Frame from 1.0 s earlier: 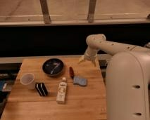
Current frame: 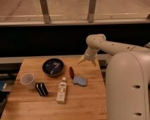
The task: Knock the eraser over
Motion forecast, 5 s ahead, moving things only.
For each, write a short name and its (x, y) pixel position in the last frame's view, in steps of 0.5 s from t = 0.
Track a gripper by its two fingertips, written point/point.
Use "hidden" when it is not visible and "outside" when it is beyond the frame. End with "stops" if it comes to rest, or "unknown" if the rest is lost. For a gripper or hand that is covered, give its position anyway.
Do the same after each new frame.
robot's right gripper: (79, 64)/(93, 66) (79, 64)/(93, 66) (83, 65)/(89, 66) (82, 67)/(83, 67) (70, 72)/(70, 72) (68, 73)/(69, 73) (63, 76)/(64, 76) (59, 79)/(60, 78) (59, 79)/(60, 78) (52, 86)/(53, 85) (48, 93)/(49, 92)

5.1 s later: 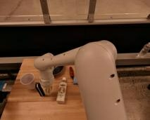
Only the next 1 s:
black eraser with white stripes: (42, 89) (43, 88) (46, 86)
robot's right gripper: (47, 94)/(48, 94) (44, 91)/(45, 90) (49, 79)/(50, 78)

